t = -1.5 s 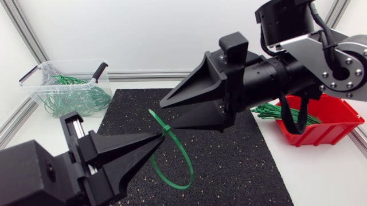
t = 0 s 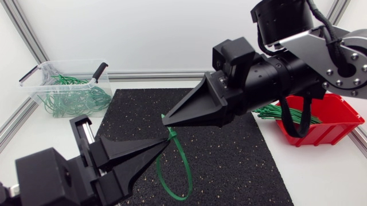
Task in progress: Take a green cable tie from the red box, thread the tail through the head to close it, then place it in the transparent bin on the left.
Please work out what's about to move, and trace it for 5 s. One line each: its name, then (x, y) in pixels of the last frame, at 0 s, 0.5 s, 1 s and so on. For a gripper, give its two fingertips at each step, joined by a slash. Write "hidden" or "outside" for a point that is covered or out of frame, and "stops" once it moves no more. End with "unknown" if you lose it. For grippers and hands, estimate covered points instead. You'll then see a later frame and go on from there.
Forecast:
green cable tie: (174, 160) (178, 157) (167, 143) (149, 120) (112, 95) (86, 82) (71, 79) (72, 88) stops
left gripper: (169, 138)/(171, 141) (169, 139)/(172, 142) (158, 129)/(161, 131) (142, 110)/(144, 113) (99, 83)/(106, 85) (67, 72)/(81, 72) (43, 66)/(65, 65) (28, 70)/(61, 69) (29, 92)/(61, 91) (34, 112)/(66, 111) (39, 124)/(71, 124)
right gripper: (163, 121)/(165, 125) (157, 122)/(159, 126) (164, 123)/(165, 126) (181, 124)/(181, 126) (202, 112)/(203, 113) (214, 112)/(216, 112) (233, 111)/(235, 109) (262, 107)/(266, 106) (285, 112)/(309, 108) (291, 118)/(321, 114) (290, 123)/(320, 120)

